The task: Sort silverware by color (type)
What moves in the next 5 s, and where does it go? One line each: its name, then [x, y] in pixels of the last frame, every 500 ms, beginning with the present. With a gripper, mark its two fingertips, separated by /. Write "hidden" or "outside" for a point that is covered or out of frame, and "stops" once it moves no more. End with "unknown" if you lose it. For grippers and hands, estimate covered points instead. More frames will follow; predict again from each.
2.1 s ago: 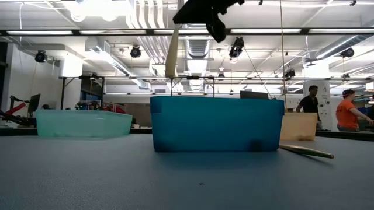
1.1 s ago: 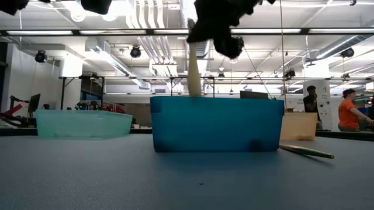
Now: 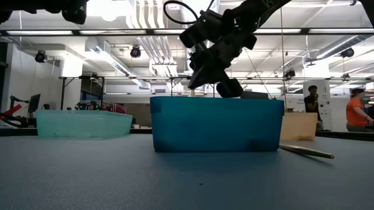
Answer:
gold metal utensil: [303, 151] [303, 151] [303, 151] [303, 151] [303, 151] [303, 151] [303, 151] [303, 151] [303, 151] [306, 150] [325, 150]
robot's right gripper: [190, 86]/[190, 86] [195, 94]/[195, 94] [194, 96]/[195, 96] [191, 93]/[197, 98] [195, 48]/[198, 53] [261, 57]/[264, 60] [319, 78]/[324, 79] [311, 94]/[328, 101] [311, 134]/[330, 138] [297, 140]/[314, 142] [338, 154]/[351, 150]

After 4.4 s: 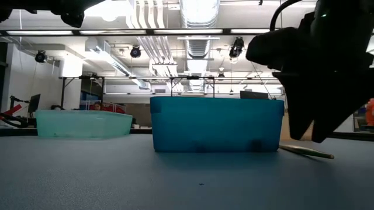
gold metal utensil: [303, 151] [321, 150] [330, 149] [331, 148] [352, 136] [273, 24] hidden hidden [175, 2] [165, 4] [148, 8]
robot's right gripper: [299, 138]/[317, 141] [323, 159]/[337, 157] [353, 153]/[362, 147] [367, 176]/[369, 175] [365, 137]/[365, 137] [275, 29]/[275, 29] outside outside outside outside [151, 6]/[151, 7]

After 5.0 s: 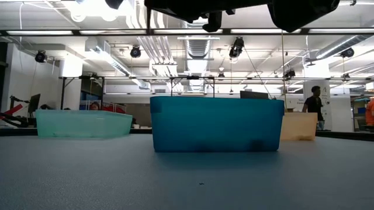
gold metal utensil: [148, 8] [133, 15] [118, 22] [105, 33] [101, 60] [98, 87] hidden hidden hidden hidden hidden
robot's left gripper: outside outside outside [119, 31]/[119, 31] [109, 74]/[109, 74] [103, 99]/[103, 99] [97, 115]/[97, 115] [97, 115]/[98, 115] [94, 114]/[96, 115] [104, 96]/[107, 97] [111, 53]/[110, 50]
robot's right gripper: [151, 6]/[151, 7] [146, 7]/[153, 11] [144, 8]/[156, 14] [155, 18]/[165, 22] [173, 35]/[181, 37] [175, 42]/[183, 43] [175, 43]/[183, 44] [175, 43]/[183, 44] [176, 44]/[183, 45] [175, 46]/[182, 47] [196, 50]/[201, 52]

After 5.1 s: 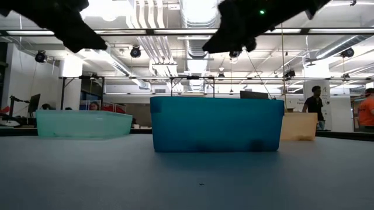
robot's left gripper: [106, 48]/[105, 45] [99, 45]/[98, 41] [99, 52]/[99, 52] [100, 93]/[100, 93] [87, 116]/[87, 116] [88, 124]/[92, 126] [87, 129]/[91, 131] [88, 130]/[91, 131] [91, 130]/[91, 131] [93, 124]/[93, 124] [90, 121]/[90, 121]
robot's right gripper: [202, 50]/[207, 52] [230, 42]/[233, 46] [226, 44]/[228, 45] [226, 51]/[226, 51] [226, 53]/[226, 53] [227, 55]/[227, 55] stops

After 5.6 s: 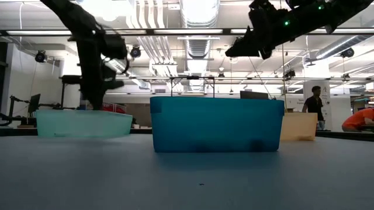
robot's left gripper: [97, 110]/[97, 110] [106, 90]/[106, 90] [98, 74]/[98, 74] [90, 55]/[90, 55] [88, 59]/[88, 59] [90, 62]/[90, 62] stops
robot's right gripper: [225, 55]/[225, 55] [229, 59]/[229, 59] [239, 55]/[239, 55] [262, 60]/[262, 60] [275, 66]/[275, 66] [276, 74]/[276, 75] [276, 75]/[276, 75] [277, 71]/[277, 72] [287, 66]/[287, 66] [293, 64]/[293, 64] [293, 66]/[292, 66]

